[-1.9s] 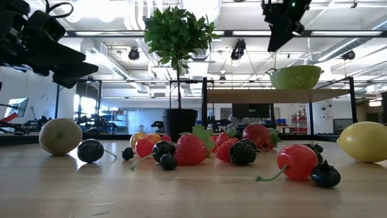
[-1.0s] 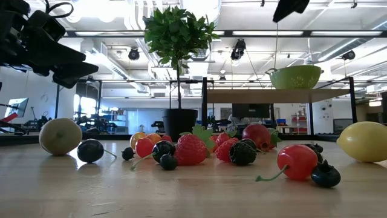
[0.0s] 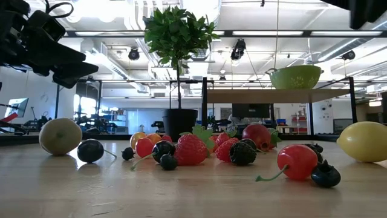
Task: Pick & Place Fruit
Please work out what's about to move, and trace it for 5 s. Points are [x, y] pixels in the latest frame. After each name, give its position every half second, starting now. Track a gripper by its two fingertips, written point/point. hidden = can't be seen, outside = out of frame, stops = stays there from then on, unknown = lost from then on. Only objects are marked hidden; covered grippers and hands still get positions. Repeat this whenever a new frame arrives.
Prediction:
robot's right gripper: [376, 21]/[362, 28] outside outside outside outside outside outside outside outside outside outside

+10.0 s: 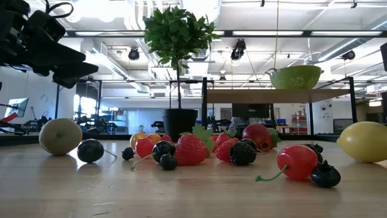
small red strawberry: hidden hidden hidden hidden hidden hidden hidden hidden [310, 52] [293, 41] [284, 50]
robot's right gripper: outside outside outside outside outside outside outside outside [327, 73]/[319, 72] [280, 36]/[282, 36] [277, 56]/[280, 55]

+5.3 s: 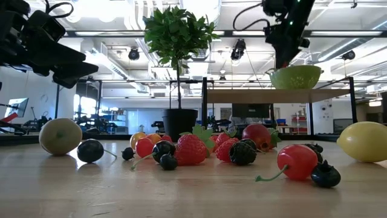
robot's right gripper: [278, 70]/[282, 70] [282, 80]/[286, 79] [283, 81]/[288, 80] [278, 65]/[283, 65] [275, 31]/[277, 35] [275, 17]/[271, 23] [275, 31]/[268, 37] [266, 20]/[259, 27] [260, 30]/[253, 37] [252, 42]/[245, 45] [253, 73]/[249, 73]

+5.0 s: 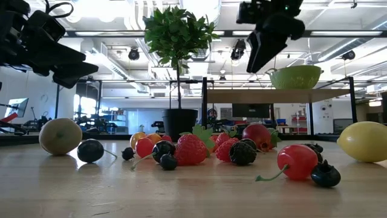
strawberry with green leaves: [267, 140] [267, 140] [267, 140] [267, 140] [267, 140] [267, 140] [265, 139] [262, 137] [261, 138] [259, 140] [257, 141]
dark red pomegranate: [256, 138] [256, 138] [256, 138] [256, 138] [256, 138] [256, 138] [252, 137] [239, 136] [236, 137] stops
robot's right gripper: [253, 73]/[249, 73] [261, 87]/[254, 87] [247, 77]/[242, 79] [259, 91]/[251, 93] [266, 109]/[258, 110] [279, 142]/[268, 140] [277, 153]/[267, 151] [275, 149]/[274, 149] [276, 149]/[276, 149] [276, 149]/[269, 147] [266, 146]/[261, 144]

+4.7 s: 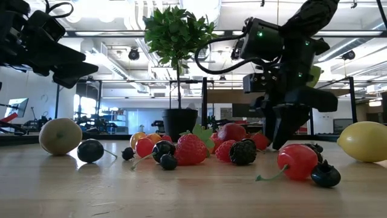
strawberry with green leaves: [259, 141] [256, 141] [260, 141] [262, 141] [262, 141] [261, 141] [257, 109] [250, 60] [262, 41] [281, 58] [281, 65]
dark red pomegranate: [232, 137] [234, 137] [239, 137] stops
robot's right gripper: [274, 149]/[266, 146] [264, 145]/[261, 144] [261, 133]/[257, 133] [269, 137]/[261, 135] [271, 147]/[268, 147] [270, 147]/[270, 147] [275, 135]/[275, 135] [258, 66]/[258, 66] [270, 47]/[270, 47] [288, 61]/[288, 61] [288, 69]/[288, 69]

